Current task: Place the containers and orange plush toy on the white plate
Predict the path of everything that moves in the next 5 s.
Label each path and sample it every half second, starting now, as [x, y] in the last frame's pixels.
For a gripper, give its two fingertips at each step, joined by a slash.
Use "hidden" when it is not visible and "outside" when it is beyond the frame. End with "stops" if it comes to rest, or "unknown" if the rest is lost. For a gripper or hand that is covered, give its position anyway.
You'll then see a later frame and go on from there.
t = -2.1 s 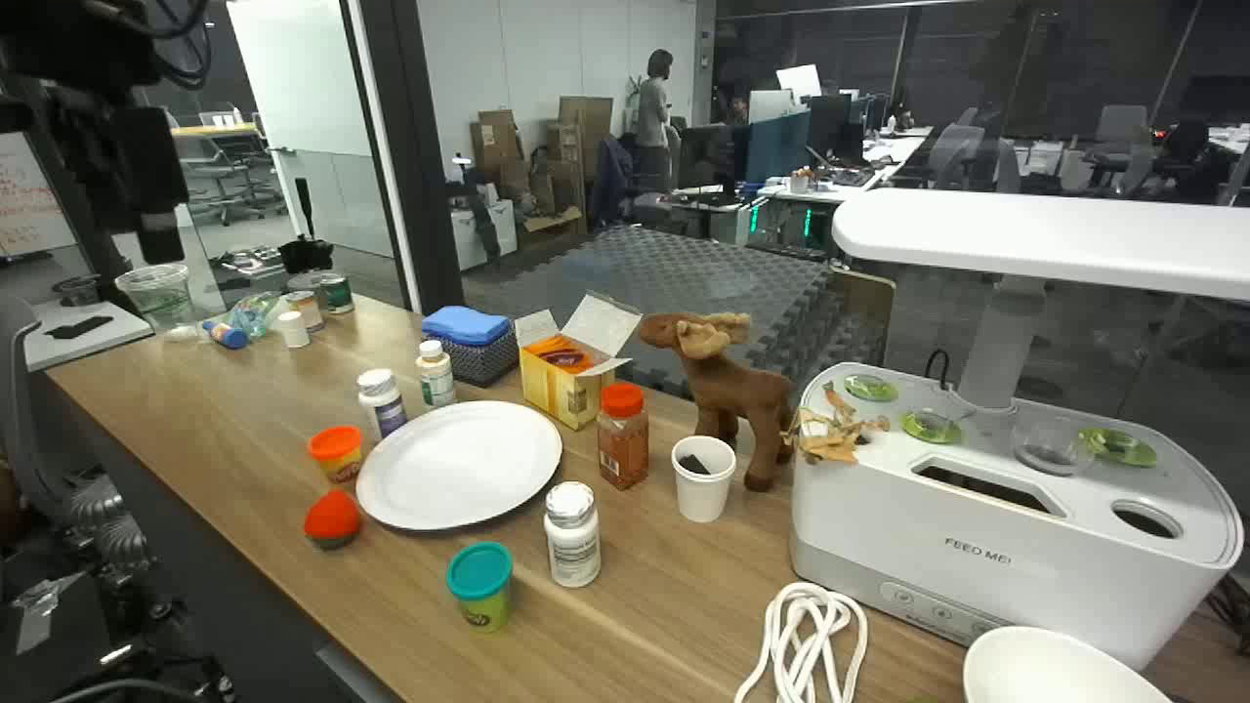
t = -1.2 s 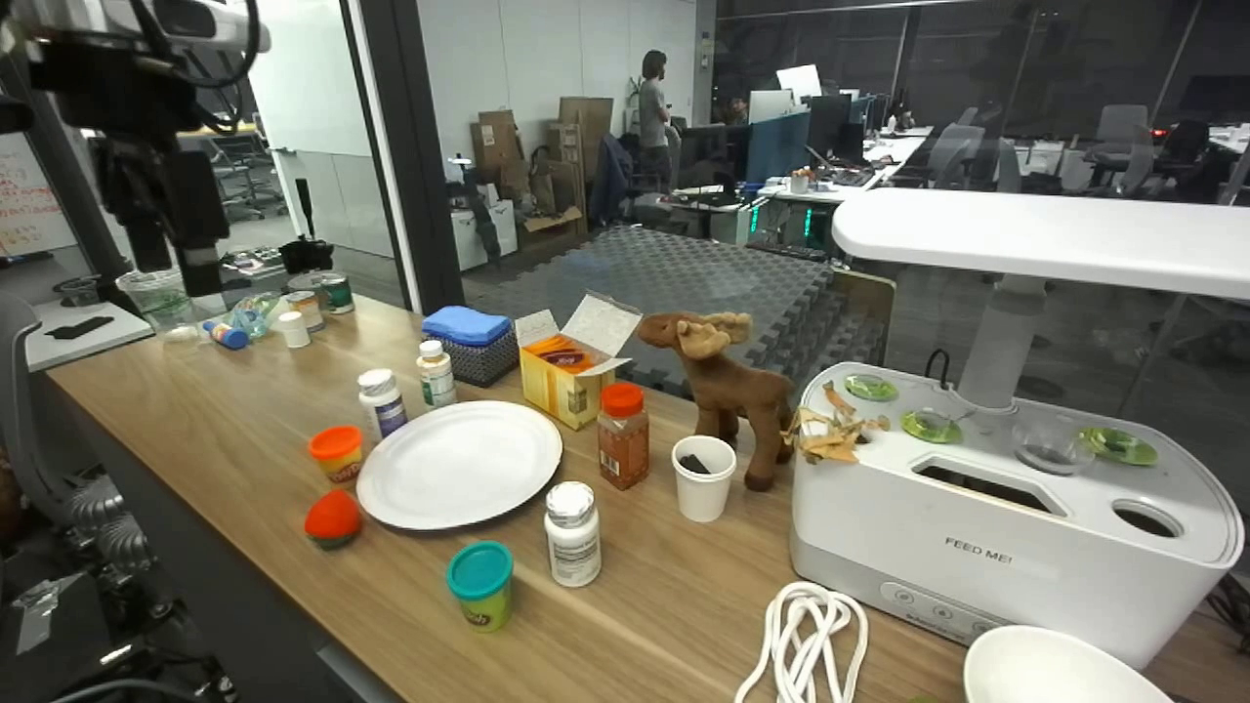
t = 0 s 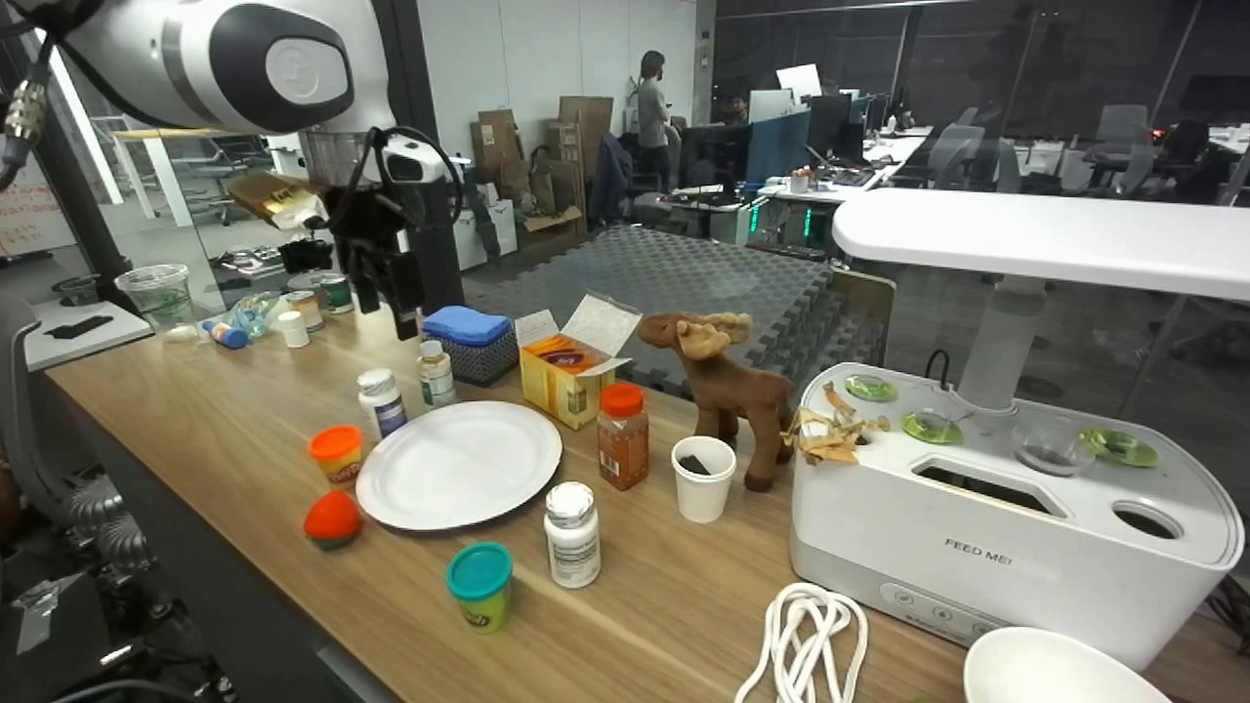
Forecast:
white bottle with green label: [435, 373] [435, 373] [435, 373] [437, 373] [448, 353] [464, 345] [481, 361] [490, 387] [495, 414] [510, 407] [512, 408]
gripper: [408, 335]/[372, 312] [429, 352]/[393, 333] [453, 353]/[420, 336] [444, 359]/[431, 351] [447, 341]/[436, 335] [475, 317]/[464, 312] [487, 332]/[476, 327] [500, 358]/[490, 352] [495, 394]/[485, 386] [515, 384]/[506, 375] [515, 392]/[501, 376]

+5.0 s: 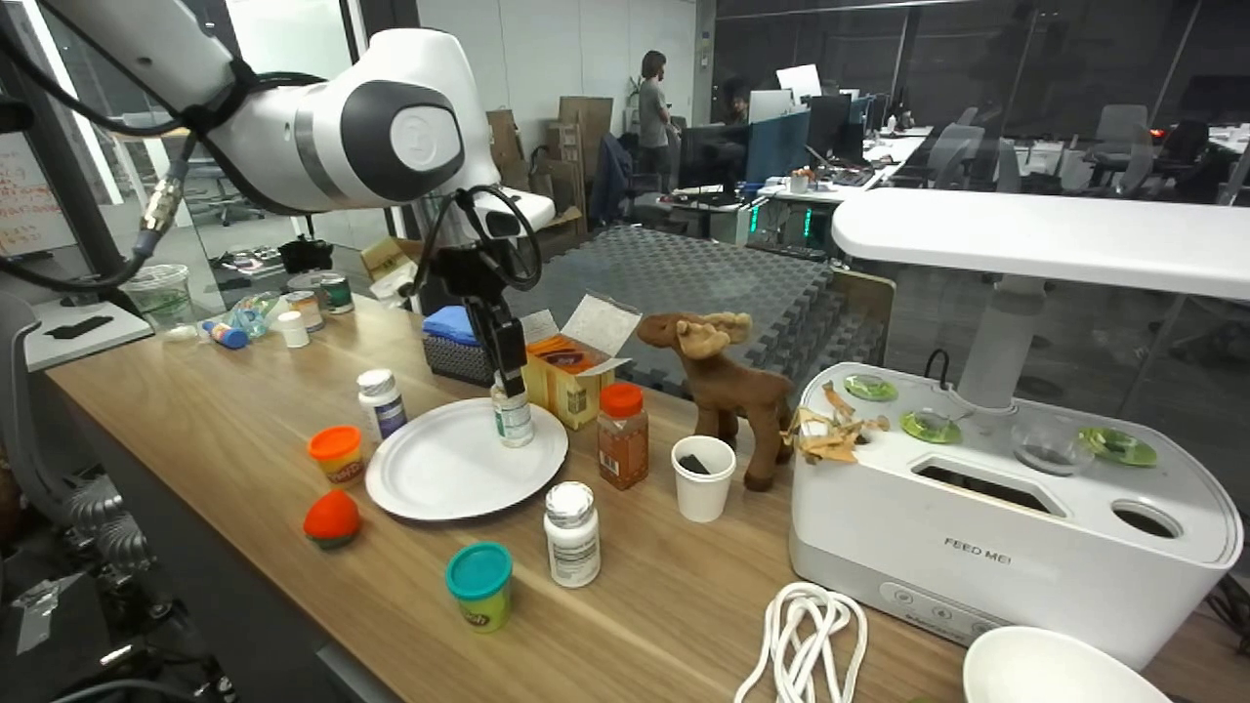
white bottle with purple label: [383, 404] [383, 404] [383, 404] [383, 404] [383, 404] [383, 404] [383, 404] [384, 404] [395, 395] [406, 387] [439, 371]
gripper: [515, 392]/[501, 376] [513, 367]/[487, 342] [423, 324]/[392, 300] [346, 376]/[312, 349] [347, 390]/[310, 364] [373, 387]/[334, 362] [379, 402]/[342, 376] [386, 400]/[351, 374] [386, 393]/[368, 380] [403, 378]/[384, 366] [438, 358]/[419, 348]

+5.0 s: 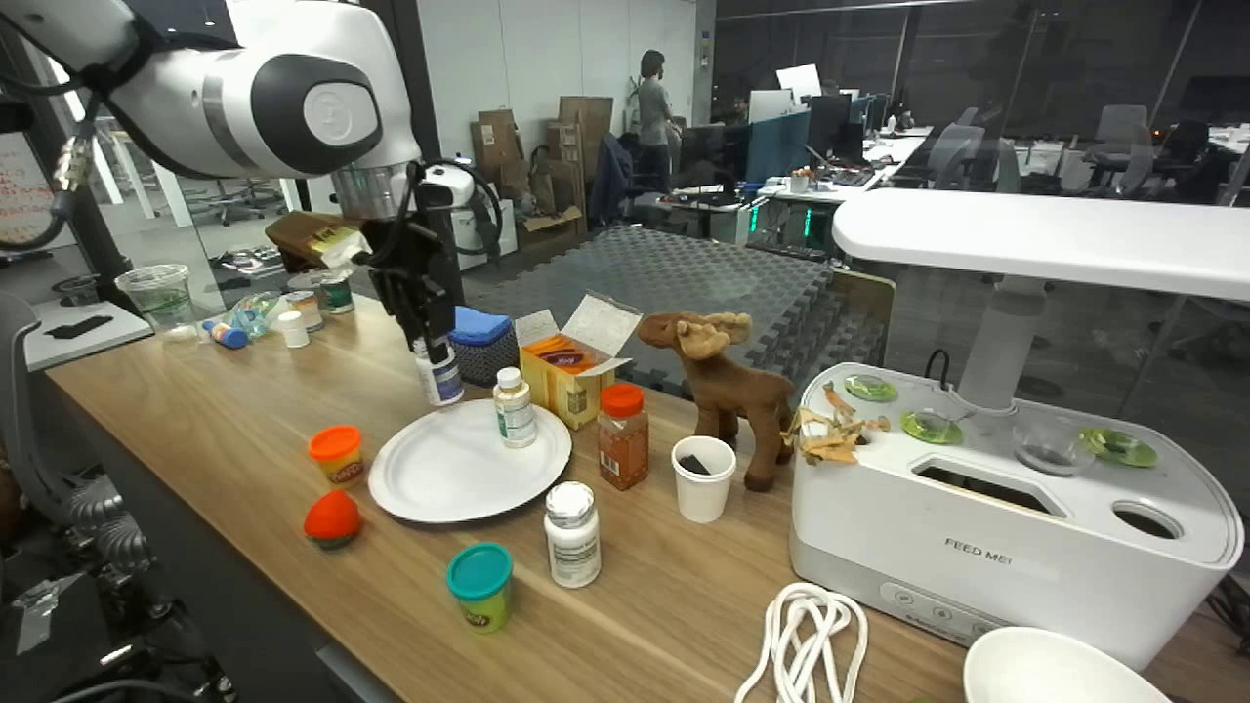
white bottle with purple label: [439, 371] [463, 395] [459, 410] stops
gripper: [438, 358]/[419, 348] [463, 376]/[442, 369] [459, 396]/[440, 388] [470, 399]/[445, 387] [474, 371]/[440, 350] [432, 352]/[403, 329] [326, 375]/[302, 351] [236, 425]/[219, 392] [268, 438]/[245, 403] [321, 456]/[294, 422] [358, 445]/[330, 412]

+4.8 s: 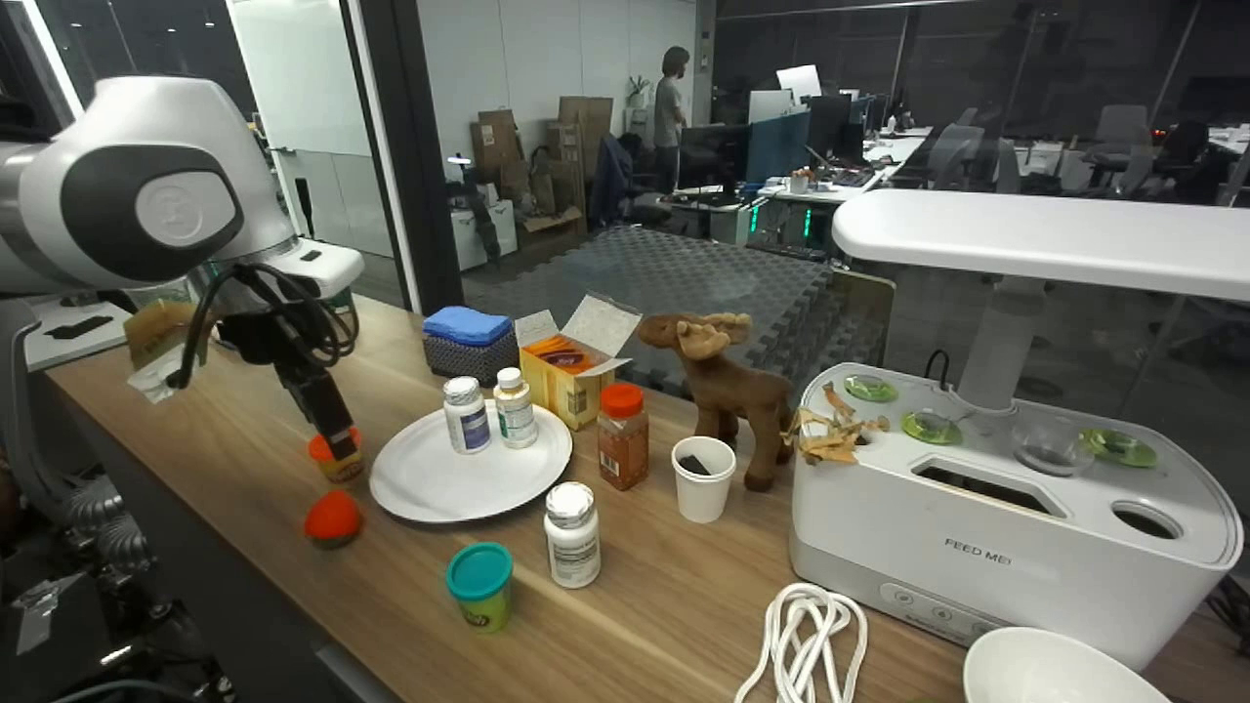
orange-lidded Play-Doh tub: [338, 453] [338, 453] [338, 453] [339, 453] [340, 453] [341, 453] [354, 434] [373, 406] [393, 391] [403, 404] [435, 424]
gripper: [345, 450]/[318, 417] [369, 444]/[342, 411] [365, 454]/[339, 420] [363, 455]/[337, 421] [357, 461]/[333, 429] [357, 453]/[343, 433] [369, 441]/[355, 422] [390, 408]/[375, 390] [408, 387]/[395, 370] [418, 401]/[404, 382] [448, 418]/[434, 398]

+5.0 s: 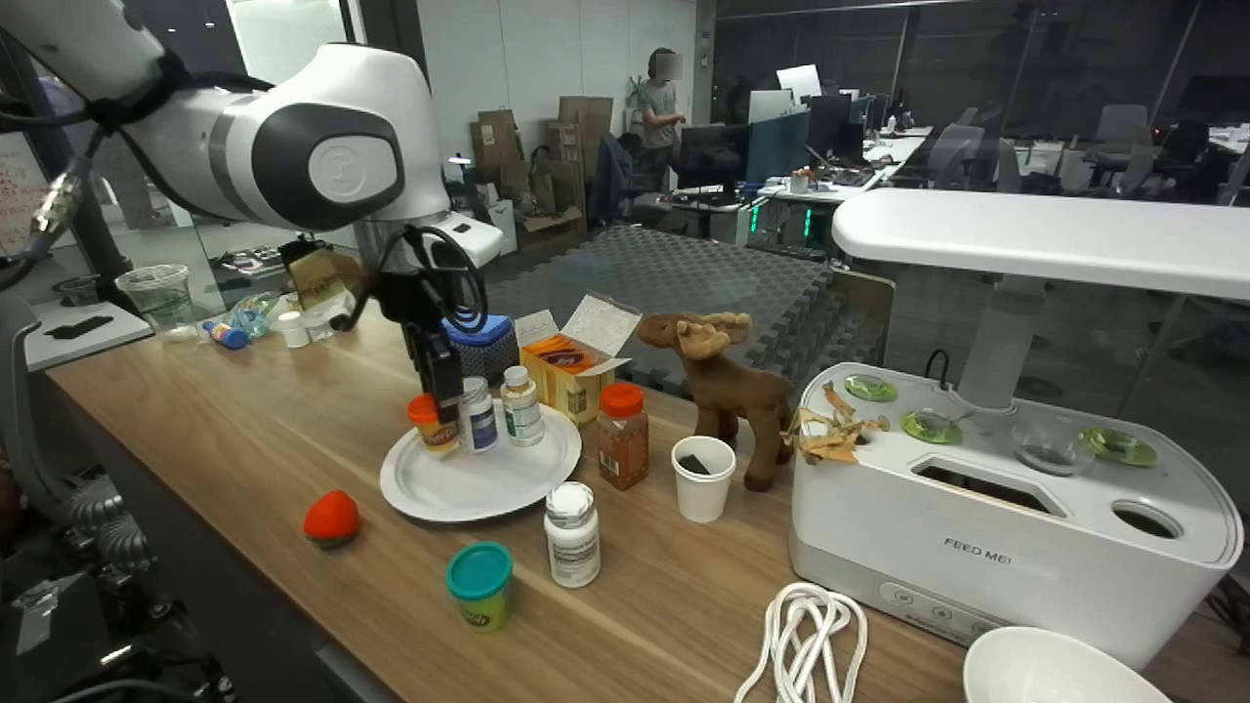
gripper: [448, 418]/[434, 398] [449, 432]/[436, 411] [457, 420]/[431, 386] [472, 357]/[443, 330] [474, 338]/[446, 311] [507, 349]/[482, 318] [511, 340]/[484, 309] [530, 377]/[492, 348] [589, 400]/[545, 371] [636, 373]/[587, 347] [638, 412]/[589, 384]

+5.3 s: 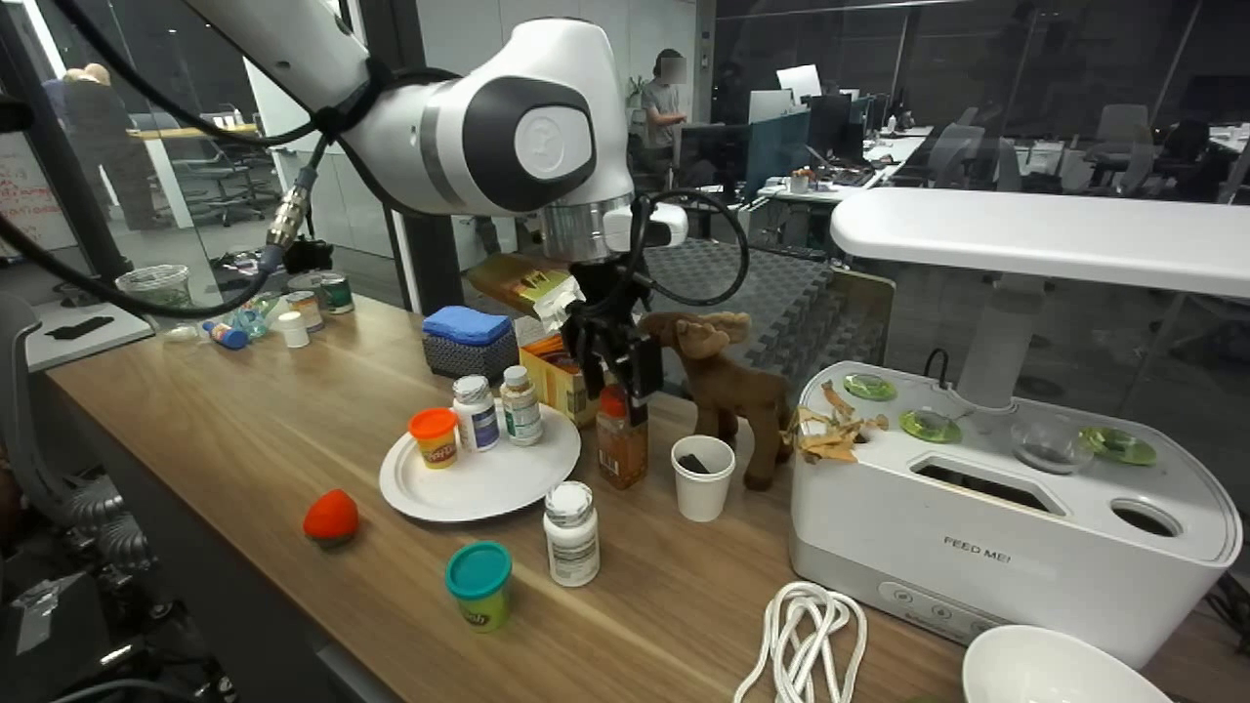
spice jar with red lid: [623, 435] [651, 450] [610, 421] [571, 411] [536, 416] [502, 420] [484, 421] stops
gripper: [637, 422]/[597, 399] [665, 427]/[637, 413] [648, 404]/[622, 392] [561, 384]/[539, 371] [518, 411]/[506, 391] [506, 402]/[499, 380] [476, 415]/[471, 393] [476, 408]/[472, 385] [468, 417]/[459, 387] [481, 405]/[466, 368] [566, 415]/[539, 376]

